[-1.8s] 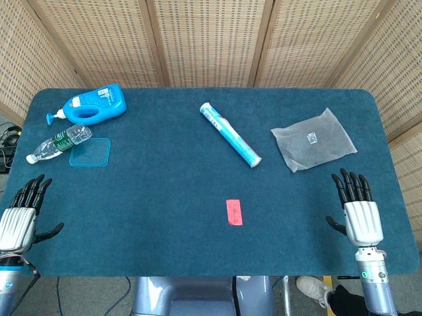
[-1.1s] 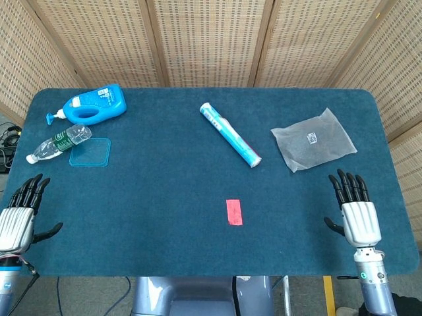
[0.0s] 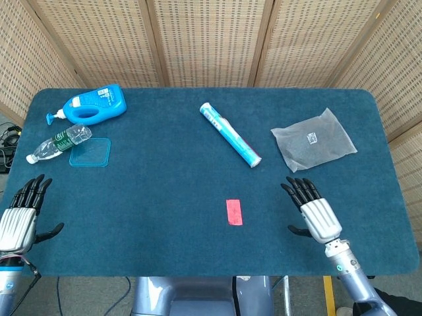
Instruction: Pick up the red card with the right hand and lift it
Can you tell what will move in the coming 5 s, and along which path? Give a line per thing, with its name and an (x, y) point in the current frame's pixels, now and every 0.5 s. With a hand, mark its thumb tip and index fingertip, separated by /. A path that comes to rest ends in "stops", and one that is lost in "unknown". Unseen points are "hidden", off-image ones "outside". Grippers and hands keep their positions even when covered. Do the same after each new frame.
right robot hand: (289, 227)/(282, 185) (271, 230)/(262, 189) (256, 232)/(248, 191) (249, 231)/(240, 190) (242, 232)/(234, 190) (238, 231)/(230, 190) (234, 229)/(227, 189) (232, 226)/(226, 186) (232, 221)/(227, 182) (233, 216)/(228, 180) (230, 229)/(223, 191)

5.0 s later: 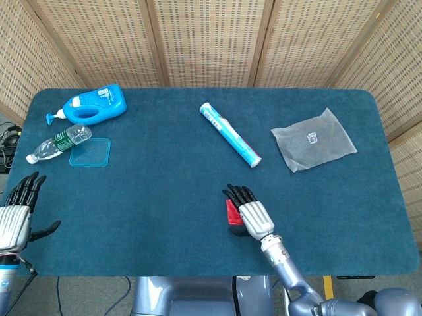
right robot hand: (230, 229)/(223, 191) (232, 228)/(225, 190) (232, 223)/(227, 189) (232, 221)/(229, 201) (233, 221)/(232, 211) (233, 220)/(233, 213) (234, 219)/(235, 213) (235, 217)/(235, 214) (234, 215)/(235, 212) (233, 211)/(233, 208) (232, 205)/(231, 201)

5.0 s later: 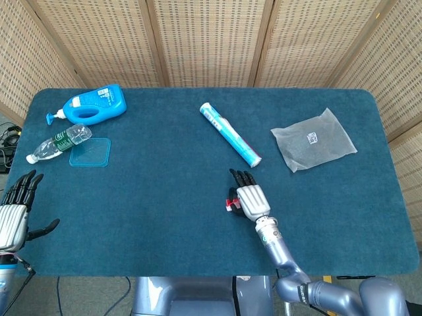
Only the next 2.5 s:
red card: (233, 204) (230, 200) (227, 197) (230, 197) (240, 206) (252, 221)
right robot hand: (232, 205)/(231, 201) (229, 199)/(228, 195) (226, 193)/(225, 190) (232, 193)/(231, 190) (244, 203)/(243, 199) (258, 215)/(257, 211)

